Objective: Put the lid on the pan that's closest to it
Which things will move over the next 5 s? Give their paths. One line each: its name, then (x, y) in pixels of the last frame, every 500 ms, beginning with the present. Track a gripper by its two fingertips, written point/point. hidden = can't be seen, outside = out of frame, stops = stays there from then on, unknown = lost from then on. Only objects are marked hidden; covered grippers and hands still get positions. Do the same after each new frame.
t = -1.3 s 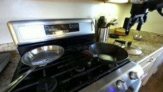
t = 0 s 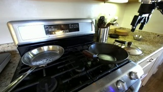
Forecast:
steel lid with dark knob: (131, 49) (131, 49) (131, 49) (131, 49) (131, 49) (131, 49) (131, 49) (131, 49) (130, 49) (131, 45) (132, 35)
gripper: (140, 29)/(132, 31) (142, 32)/(135, 34) (144, 31)/(137, 33) (141, 34)/(134, 35) (135, 39)/(129, 39) (132, 41)/(126, 42) (132, 43)/(125, 44) (131, 45)/(126, 46) (130, 45)/(127, 45) (132, 41)/(129, 41) (134, 30)/(131, 31)

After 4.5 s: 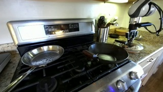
steel lid with dark knob: (130, 46) (132, 36) (132, 29) (123, 30) (115, 34) (112, 41) (109, 48) (108, 51) stops
gripper: (132, 41)/(129, 42) (134, 31)/(131, 32) (135, 23)/(132, 23) (126, 23)/(124, 24) (117, 27)/(115, 28) (112, 34)/(111, 35) (109, 42)/(108, 43) (107, 44)/(107, 46) (106, 41)/(105, 45) (107, 41)/(106, 44) (107, 43)/(106, 45)

